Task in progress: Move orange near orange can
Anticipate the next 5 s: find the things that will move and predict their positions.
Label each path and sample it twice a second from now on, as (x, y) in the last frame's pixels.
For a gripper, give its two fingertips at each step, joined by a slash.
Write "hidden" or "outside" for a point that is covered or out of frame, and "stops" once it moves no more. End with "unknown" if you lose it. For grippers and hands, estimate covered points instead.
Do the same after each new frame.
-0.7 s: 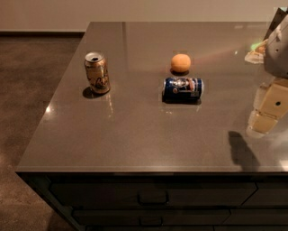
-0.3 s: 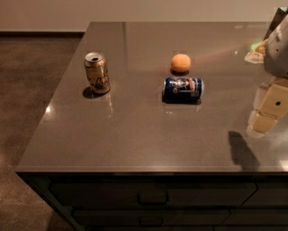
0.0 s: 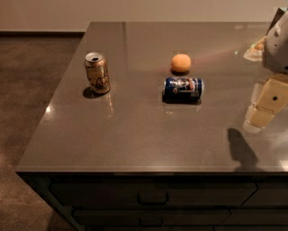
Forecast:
robot gripper: (251, 129)/(246, 56) (234, 109)/(239, 49) (213, 91)/(229, 42) (190, 77)/(214, 37) (176, 69)/(202, 36) (169, 64)/(193, 38) (168, 66)/(190, 43) (169, 68)/(188, 47) (168, 69)/(186, 50) (169, 69)/(180, 56) (167, 66)/(172, 57)

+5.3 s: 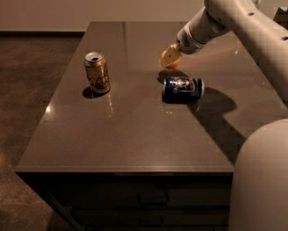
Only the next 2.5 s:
orange fruit: (171, 59) (151, 58) (131, 67) (118, 78) (117, 83) (118, 83)
robot gripper: (163, 64)/(168, 55) (143, 65)/(148, 54) (124, 75)/(128, 62) (113, 87)/(116, 74) (112, 92)/(116, 78) (113, 93)/(117, 79)

